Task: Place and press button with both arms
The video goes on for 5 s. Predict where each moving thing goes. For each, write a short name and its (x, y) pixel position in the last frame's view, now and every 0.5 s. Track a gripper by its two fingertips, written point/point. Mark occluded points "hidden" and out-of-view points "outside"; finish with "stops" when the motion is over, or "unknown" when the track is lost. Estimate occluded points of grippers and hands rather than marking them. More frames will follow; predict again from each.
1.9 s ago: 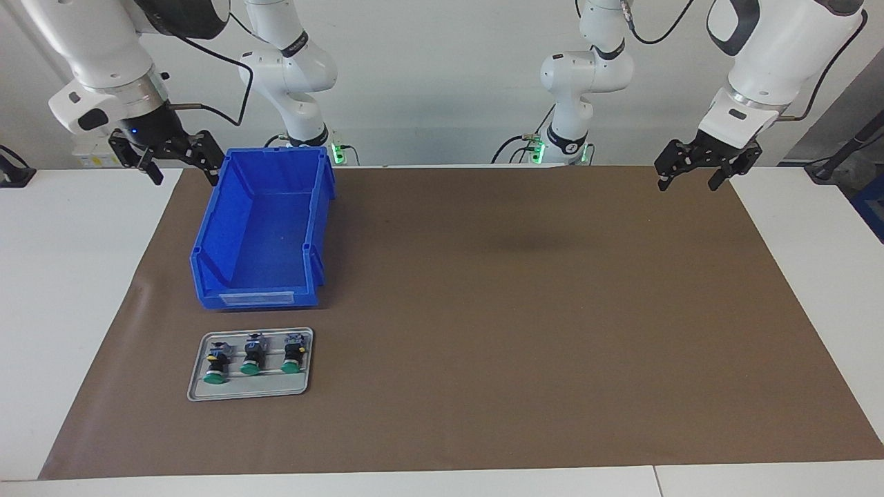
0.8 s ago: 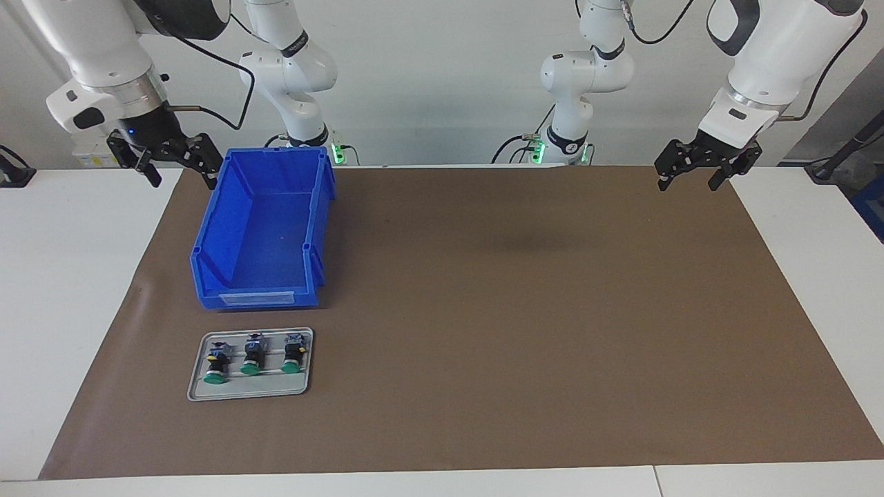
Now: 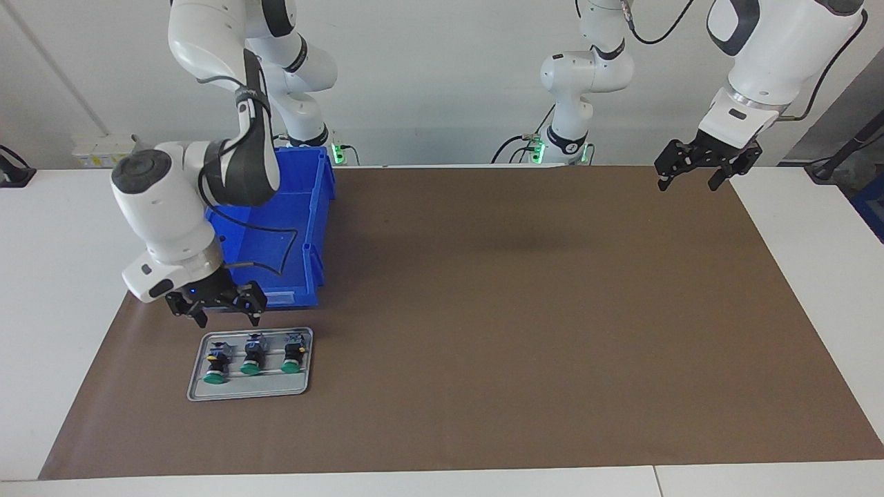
green push button: (253, 355) (253, 355) (253, 355) (253, 355) (264, 351) (317, 330) (371, 309) (425, 288) (471, 271) (474, 276) (476, 277)
robot's right gripper: (205, 323)/(254, 321) (236, 356)/(279, 351) (228, 356)/(271, 350) (238, 359)/(269, 355) (247, 357)/(262, 356) (239, 352)/(249, 359) (336, 323)/(340, 335) (433, 282)/(435, 294) (472, 272)/(474, 282) (473, 275)/(476, 285) (470, 271)/(476, 293)

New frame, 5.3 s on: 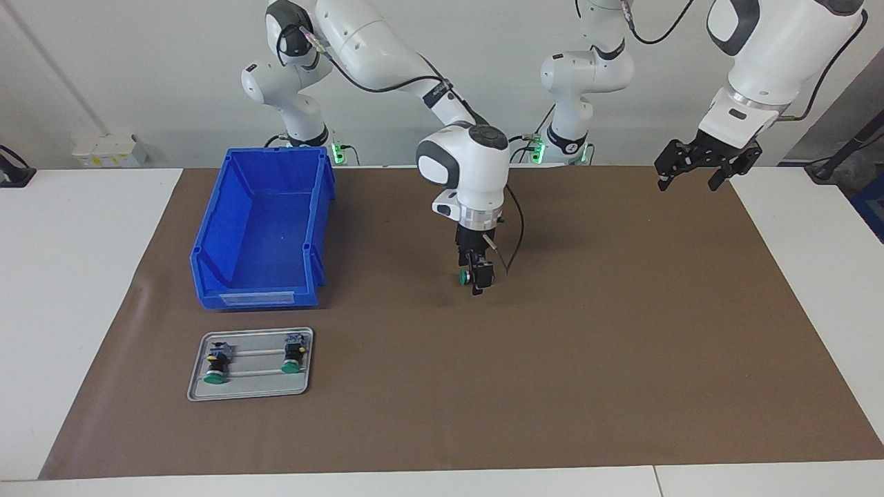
green push button: (477, 277) (477, 277) (477, 277) (477, 277) (477, 277) (477, 277) (477, 277) (476, 277) (493, 271) (525, 270) (558, 280)
robot's left gripper: (665, 186)/(713, 185) (658, 186)/(706, 187) (611, 190)/(659, 206) (527, 207)/(558, 234) (472, 227)/(489, 256) (457, 250)/(471, 280) (455, 263)/(468, 292) (460, 271)/(468, 289) (470, 270)/(477, 283) (509, 266)/(519, 279) (548, 278)/(560, 291)
robot's right gripper: (463, 267)/(476, 293) (390, 269)/(411, 296) (280, 275)/(312, 296) (201, 224)/(245, 237) (163, 174)/(213, 181) (181, 177)/(230, 183) stops

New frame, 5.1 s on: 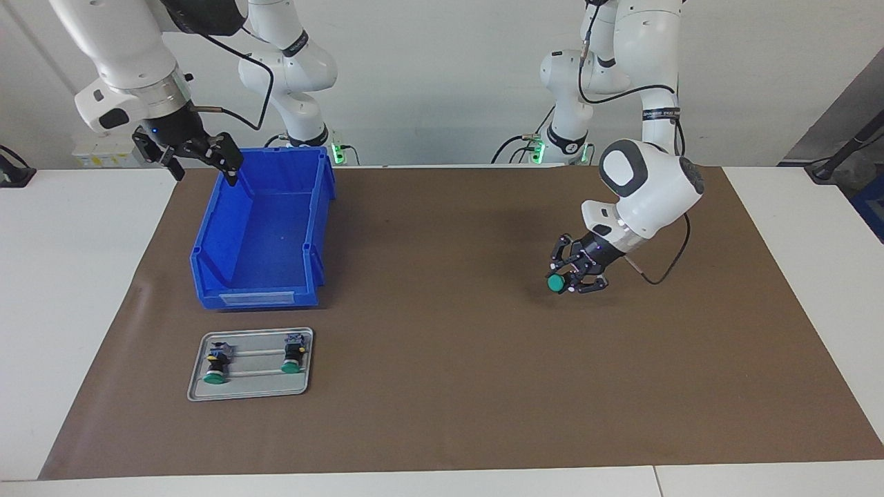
green push button: (564, 282) (565, 280) (550, 280) (532, 273) (523, 268) stops
robot's left gripper: (550, 278)/(561, 292) (553, 277)/(565, 290) (543, 276)/(555, 289) (519, 268)/(530, 281) (516, 260)/(531, 277) (526, 260)/(548, 282) (523, 254)/(547, 275) (525, 252)/(549, 273) (544, 254)/(567, 277) (560, 254)/(584, 278) (569, 246)/(594, 268)

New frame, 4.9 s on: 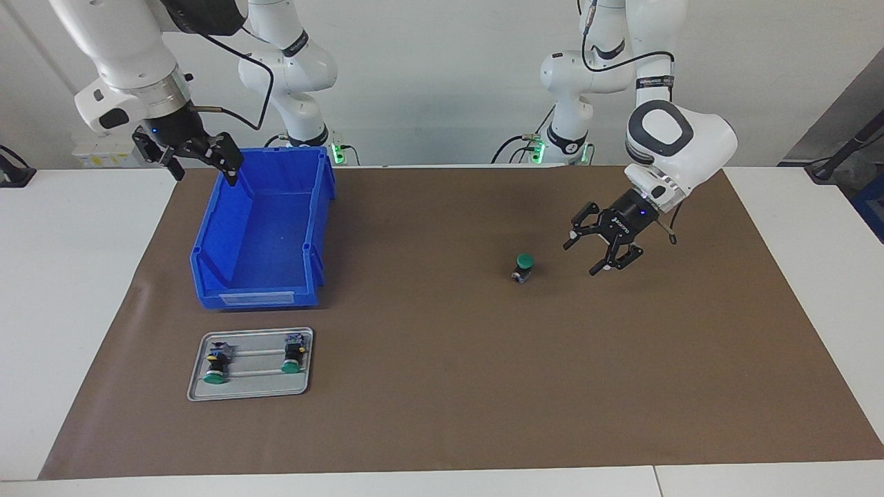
robot's left gripper: (568, 249)/(592, 272) (567, 237)/(588, 251) (555, 240)/(555, 240) (537, 250)/(538, 250) (530, 254)/(531, 254) (528, 261)/(528, 261) (528, 261)/(529, 261) (531, 260)/(531, 260) (587, 252)/(593, 253) (614, 227)/(658, 230) (647, 185)/(698, 186)
robot's right gripper: (182, 176)/(232, 182) (182, 176)/(232, 182) (182, 176)/(232, 182) (182, 176)/(232, 182) (182, 176)/(232, 182) (182, 176)/(232, 182) (182, 176)/(232, 182) (185, 176)/(234, 181) (207, 185)/(257, 186) (349, 224)/(396, 225) (472, 241)/(515, 240)

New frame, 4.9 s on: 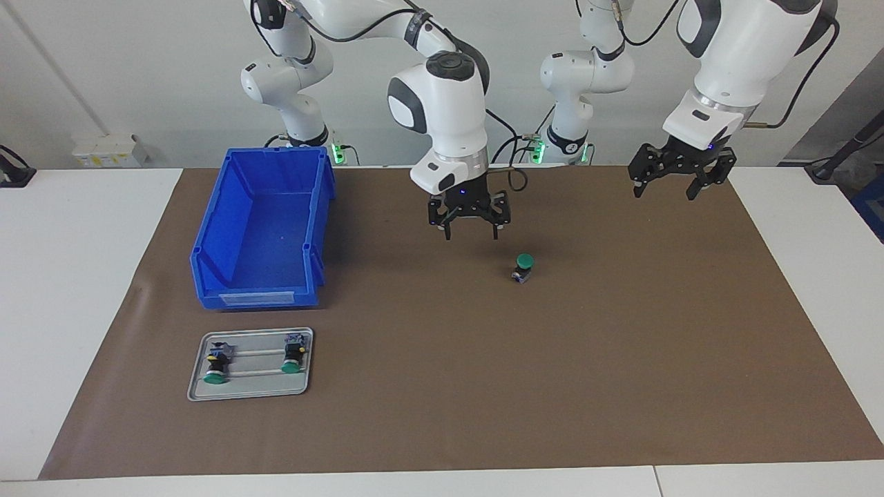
green push button: (522, 268) (522, 268) (522, 268) (522, 268) (522, 268) (522, 268) (521, 269) (509, 276) (435, 290) (332, 283) (276, 256)
robot's right gripper: (450, 238)/(494, 237) (498, 263)/(538, 260) (507, 270)/(546, 266) (505, 273)/(542, 269) (506, 274)/(542, 270) (508, 276)/(538, 273) (516, 277)/(529, 276) (510, 287)/(522, 286) (434, 313)/(450, 313) (287, 300)/(304, 300) (248, 262)/(263, 262)

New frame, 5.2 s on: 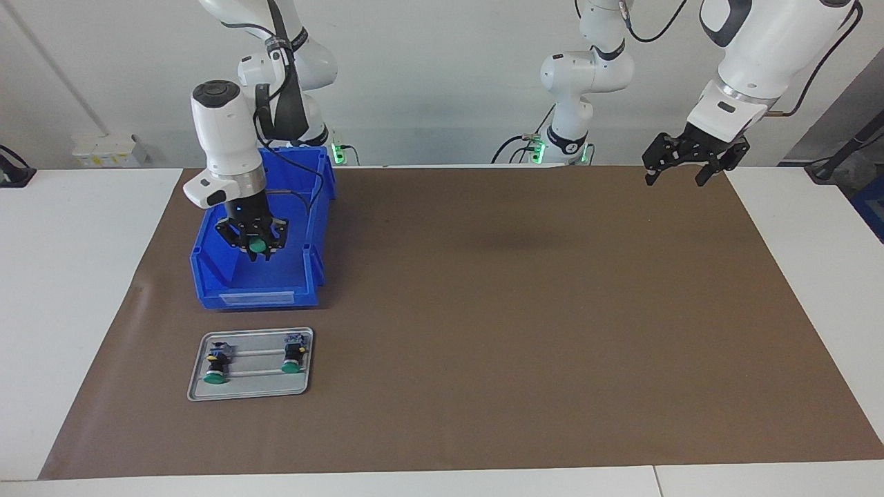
robot's right gripper: (255, 260)/(269, 260) (262, 263)/(275, 263) (263, 261)/(273, 261) (254, 258)/(285, 259) (234, 250)/(275, 253) (212, 219)/(256, 225) (186, 182)/(231, 189) (162, 181)/(210, 183) stops

